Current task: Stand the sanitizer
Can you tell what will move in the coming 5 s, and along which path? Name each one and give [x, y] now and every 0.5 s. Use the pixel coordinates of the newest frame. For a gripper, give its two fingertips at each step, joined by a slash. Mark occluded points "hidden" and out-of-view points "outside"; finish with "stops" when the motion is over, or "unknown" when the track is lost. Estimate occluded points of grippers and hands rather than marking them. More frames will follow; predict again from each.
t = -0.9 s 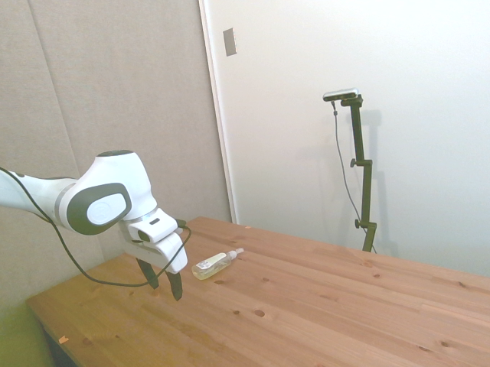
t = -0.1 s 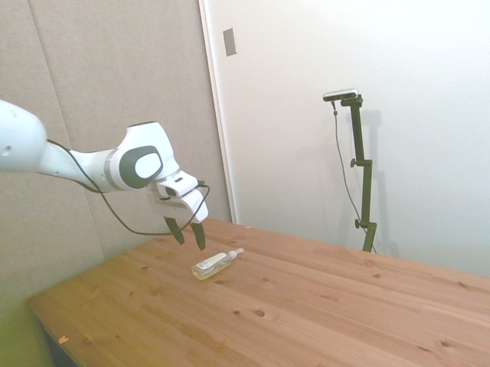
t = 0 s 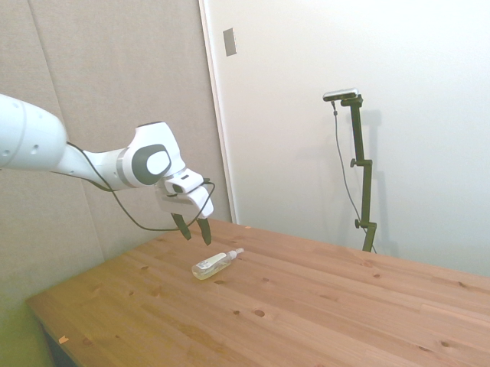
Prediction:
clear sanitizer pump bottle: [216, 265] [216, 265] [216, 265] [216, 265] [216, 265] [216, 265] [218, 264] [223, 257] [228, 243] [232, 236] [232, 234]
gripper: [209, 240]/[192, 236] [228, 237]/[213, 233] [238, 243]/[223, 239] [241, 250]/[226, 246] [243, 254]/[228, 249] [245, 255]/[233, 250] [245, 254]/[240, 252] [248, 242]/[247, 242] [243, 216]/[243, 216] [241, 210]/[241, 210] [238, 208]/[238, 208]

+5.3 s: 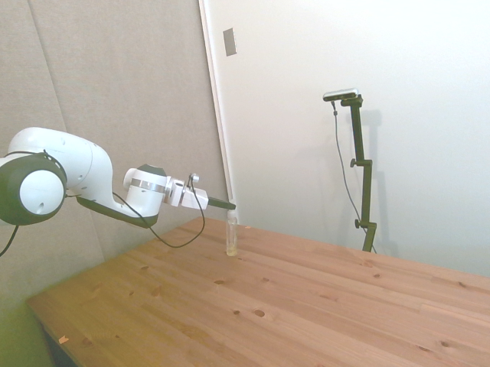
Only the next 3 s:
gripper: [232, 206]/[232, 206] [231, 209]/[230, 209] [230, 209]/[230, 209] [228, 211]/[227, 210] [228, 214]/[225, 211] [219, 220]/[212, 215] [202, 236]/[190, 231]

